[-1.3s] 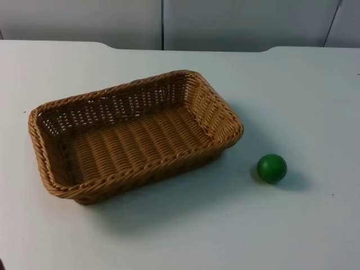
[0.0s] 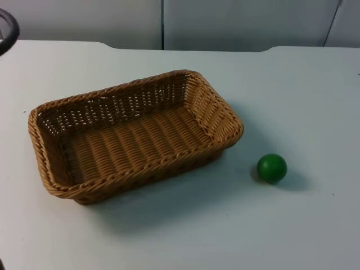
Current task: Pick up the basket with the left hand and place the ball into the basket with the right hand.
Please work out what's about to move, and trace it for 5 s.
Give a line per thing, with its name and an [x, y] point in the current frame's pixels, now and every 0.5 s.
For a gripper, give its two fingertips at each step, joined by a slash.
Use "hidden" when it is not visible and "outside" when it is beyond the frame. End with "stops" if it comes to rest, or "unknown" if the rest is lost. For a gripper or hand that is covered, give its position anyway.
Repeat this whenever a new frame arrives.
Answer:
brown wicker basket: [135, 137] [135, 137] [135, 137] [135, 137] [135, 137] [135, 137] [135, 137] [135, 134] [144, 117] [150, 111] [151, 111]
left gripper: outside outside outside [55, 118]/[48, 121] [60, 124]/[35, 133] [66, 131]/[22, 145] [62, 155]/[25, 166] [58, 149]/[42, 154] [63, 134]/[52, 138] [67, 128]/[57, 132] [67, 128]/[57, 132]

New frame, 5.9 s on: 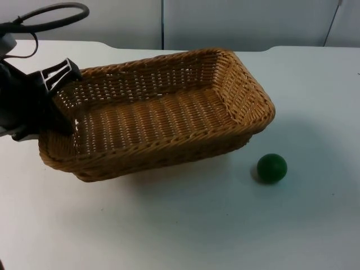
brown wicker basket: [154, 115] [155, 118] [155, 118] [154, 117] [154, 117] [154, 116] [155, 115] [157, 114] [163, 112] [163, 105] [163, 107]
green ball: [272, 168] [272, 168] [272, 168] [272, 168] [272, 163] [252, 128] [220, 76] [185, 45] [147, 89] [135, 91] [105, 93]
left gripper: [71, 130]/[61, 134] [71, 132]/[61, 136] [71, 132]/[61, 136] [71, 132]/[60, 135] [70, 132]/[60, 135] [71, 131]/[60, 135] [72, 131]/[61, 134] [73, 130]/[63, 134] [77, 128]/[66, 132] [76, 121]/[65, 125] [75, 121]/[65, 124]
right gripper: outside outside [281, 145]/[281, 129] [272, 162]/[269, 144] [266, 171]/[257, 154] [247, 136]/[237, 122] [215, 81]/[207, 67] [180, 49]/[173, 35] [143, 96]/[128, 81] [138, 93]/[117, 73] outside

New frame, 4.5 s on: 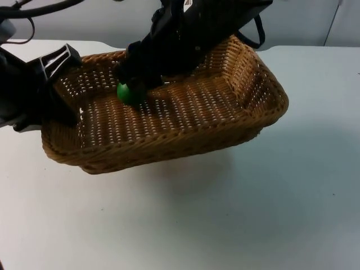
brown wicker basket: [163, 105] [163, 108] [156, 120] [151, 144] [150, 159] stops
green ball: [132, 92] [103, 93] [109, 137] [159, 173] [191, 186] [188, 188] stops
left gripper: [75, 121]/[65, 125] [75, 121]/[65, 124] [72, 120]/[61, 124] [77, 134]/[49, 140] [78, 136]/[33, 146] [53, 106]/[21, 116] outside outside outside outside outside

